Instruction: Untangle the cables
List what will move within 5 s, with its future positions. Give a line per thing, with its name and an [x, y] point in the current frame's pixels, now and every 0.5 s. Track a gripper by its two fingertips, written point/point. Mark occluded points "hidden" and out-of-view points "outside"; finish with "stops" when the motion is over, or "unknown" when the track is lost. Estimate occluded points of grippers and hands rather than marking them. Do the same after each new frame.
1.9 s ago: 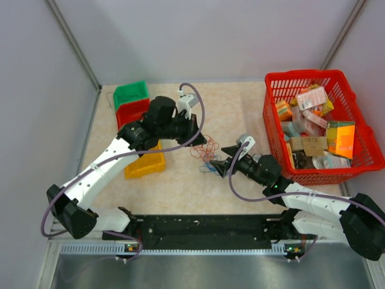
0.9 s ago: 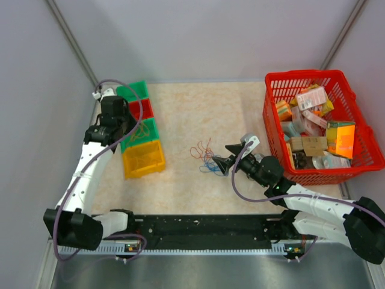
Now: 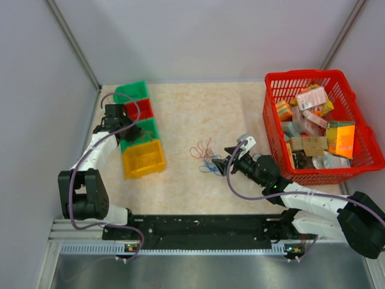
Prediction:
red-orange cable: [202, 151] [202, 151] [202, 151] [202, 151] [202, 151] [204, 150] [196, 138] [186, 124] [173, 122] [148, 133] [140, 137]
blue cable: [210, 165] [210, 165] [210, 165] [210, 165] [210, 165] [210, 165] [201, 164] [191, 162] stops
blue cable: [211, 167] [211, 167] [211, 167] [211, 167] [211, 167] [211, 167] [203, 165] [194, 163] stops
robot's left gripper: [143, 133]/[143, 133] [144, 140]/[151, 132] [182, 145]/[191, 143] [200, 150]/[208, 147] [199, 145]/[211, 140] [208, 144]/[208, 144] [201, 125]/[201, 125] [188, 112]/[188, 112] [171, 107]/[171, 107] [135, 123]/[135, 123] [134, 134]/[141, 127]
robot's right gripper: [212, 159]/[224, 149] [212, 159]/[224, 149] [212, 160]/[224, 150] [212, 160]/[224, 150] [212, 159]/[224, 149] [212, 159]/[223, 149] [207, 158]/[217, 151] [206, 160]/[216, 152] stops

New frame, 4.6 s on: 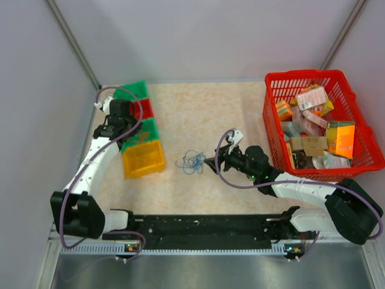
blue cable: [191, 162] [191, 162] [191, 162] [191, 162] [191, 163] [192, 153] [196, 147] [201, 138] [197, 126] [157, 114] [131, 114]
blue cable: [194, 163] [194, 163] [194, 163] [194, 163] [194, 164] [195, 155] [198, 163] [203, 156] [205, 167] stops
robot's left gripper: [138, 126]/[138, 126] [134, 134]/[143, 125] [186, 149]/[192, 148] [189, 164]/[199, 164] [196, 163]/[199, 163] [196, 142]/[196, 142] [198, 131]/[198, 131] [203, 125]/[203, 125] [196, 118]/[196, 118] [154, 106]/[154, 106] [124, 105]/[124, 105]
robot's right gripper: [204, 160]/[214, 150] [204, 159]/[214, 150] [204, 160]/[214, 151] [204, 160]/[214, 151] [205, 159]/[215, 150] [206, 158]/[216, 149] [204, 162]/[213, 152] [203, 164]/[210, 156] [212, 156]/[212, 156] stops

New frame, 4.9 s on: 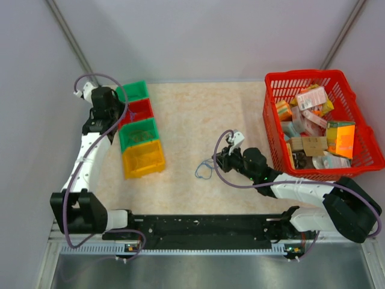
blue cable: [205, 169] [205, 169] [205, 169] [206, 169] [205, 167] [202, 164] [200, 163] [200, 163] [200, 163] [201, 164] [197, 151]
robot's left gripper: [124, 104]/[124, 104] [127, 112]/[135, 98] [160, 127]/[171, 120] [198, 167]/[212, 167] [200, 164]/[211, 166] [196, 160]/[203, 162] [195, 159]/[203, 162] [197, 156]/[197, 156] [193, 146]/[206, 149] [195, 157]/[202, 159] [194, 151]/[194, 151]
robot's right gripper: [212, 156]/[213, 155] [212, 156]/[213, 155] [212, 155]/[213, 155] [217, 152]/[218, 151] stops

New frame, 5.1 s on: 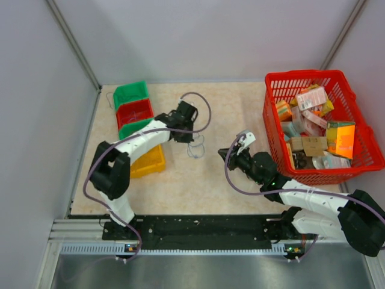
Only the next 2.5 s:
blue cable: [196, 146] [151, 112] [141, 111] hidden hidden [140, 114]
robot's left gripper: [188, 141]/[188, 141] [143, 109]/[143, 109] [134, 110]/[134, 110] [135, 118]/[138, 110] [161, 127]/[168, 123] [137, 106]/[152, 115]
robot's right gripper: [218, 150]/[219, 149] [218, 150]/[219, 150] [218, 151]/[219, 150] [217, 152]/[218, 151] [217, 152]/[218, 151] [219, 141]/[232, 134]

